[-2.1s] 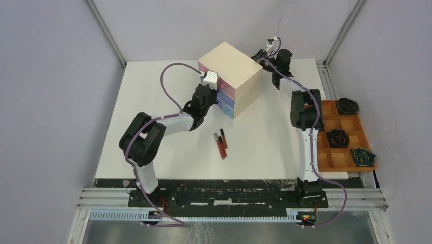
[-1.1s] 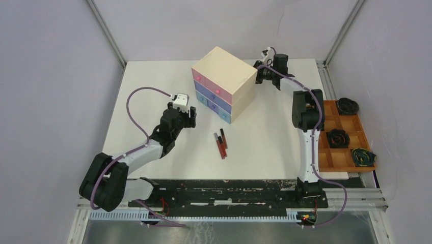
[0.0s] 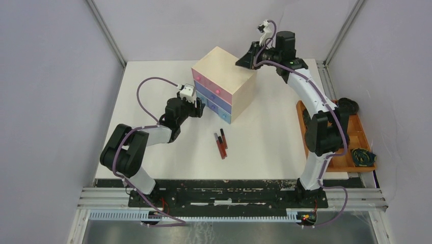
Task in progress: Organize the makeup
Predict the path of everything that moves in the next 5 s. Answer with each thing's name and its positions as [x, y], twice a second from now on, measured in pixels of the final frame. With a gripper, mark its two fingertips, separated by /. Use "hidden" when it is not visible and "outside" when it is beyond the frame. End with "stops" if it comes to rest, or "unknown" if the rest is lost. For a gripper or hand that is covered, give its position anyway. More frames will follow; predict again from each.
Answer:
robot's left gripper: [193, 100]/[205, 104] [193, 100]/[204, 104] [192, 103]/[202, 106] [192, 94]/[204, 97] [194, 98]/[205, 102] [199, 99]/[203, 100] [200, 106]/[200, 106] [200, 94]/[205, 96] [198, 95]/[202, 98] stops
robot's right gripper: [236, 62]/[237, 62] [223, 77]/[224, 76] stops

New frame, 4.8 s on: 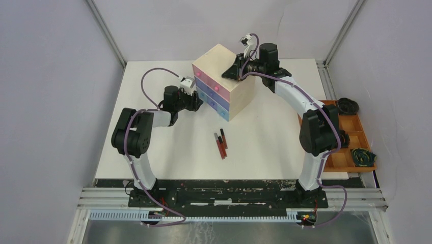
robot's left gripper: [196, 98]/[203, 101] [196, 91]/[203, 94] [198, 93]/[204, 96] [198, 94]/[205, 97] [200, 96]/[202, 97] [199, 105]/[199, 105] [198, 93]/[201, 95] [198, 89]/[202, 91] [192, 98]/[198, 100] [196, 100]/[202, 101] [196, 95]/[202, 97]

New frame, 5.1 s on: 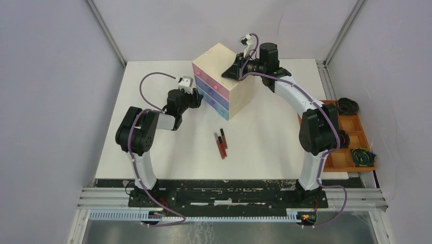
robot's left gripper: [196, 94]/[203, 96] [197, 93]/[205, 94] [202, 104]/[210, 107] [211, 99]/[218, 103] [211, 97]/[218, 102] [206, 99]/[212, 103] [208, 98]/[214, 101] [212, 100]/[217, 104] [213, 101]/[215, 102] [207, 106]/[209, 107] [201, 112]/[204, 113]

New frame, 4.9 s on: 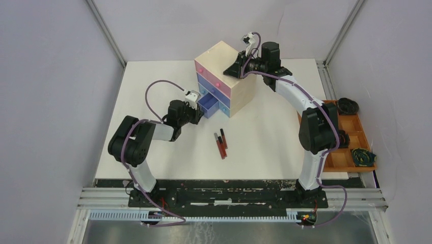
robot's left gripper: [202, 111]/[204, 112] [198, 116]/[200, 117] [196, 117]/[198, 118] [194, 120]/[196, 121] [196, 124]/[199, 125] [210, 144]/[220, 147] [201, 128]/[220, 132] [200, 114]/[220, 119] [217, 123]/[232, 125] [219, 131]/[232, 132] [219, 134]/[230, 135]

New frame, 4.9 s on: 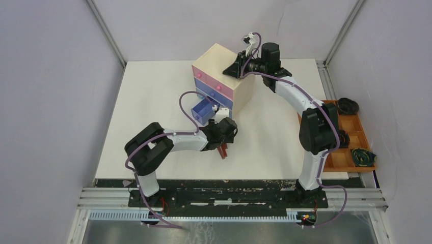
red lip gloss with black cap: [223, 146] [215, 148] [200, 153] [187, 158] [175, 164] [164, 169] [158, 175] [155, 180] stops
red lip gloss with silver cap: [219, 146] [209, 150] [181, 162] [157, 175] hidden hidden hidden hidden hidden hidden hidden
robot's left gripper: [218, 134]/[230, 135] [223, 133]/[224, 133] [222, 133]/[222, 133] [208, 104]/[208, 104] [201, 95]/[201, 95] [209, 94]/[209, 94] [202, 97]/[212, 100] [192, 94]/[205, 97] [173, 97]/[188, 95] [162, 113]/[175, 108] [160, 115]/[172, 109]

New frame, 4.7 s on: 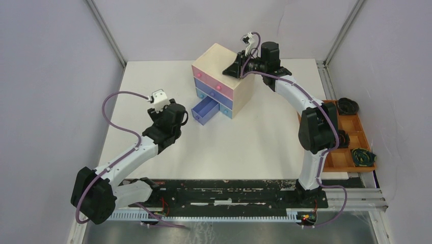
robot's left gripper: [160, 116]/[172, 110] [159, 112]/[172, 107] [156, 111]/[168, 106] [152, 112]/[164, 106] [127, 114]/[138, 105] [124, 114]/[134, 104] [115, 112]/[125, 102] [100, 93]/[112, 82] stops
robot's right gripper: [224, 73]/[226, 72] [227, 71]/[229, 69] [227, 73]/[230, 71] [196, 126]/[197, 121] [185, 162]/[186, 158] [173, 175]/[173, 171] [168, 179]/[168, 176] [169, 184]/[169, 181] [160, 186]/[160, 182] [160, 187]/[160, 184] [159, 183]/[159, 183]

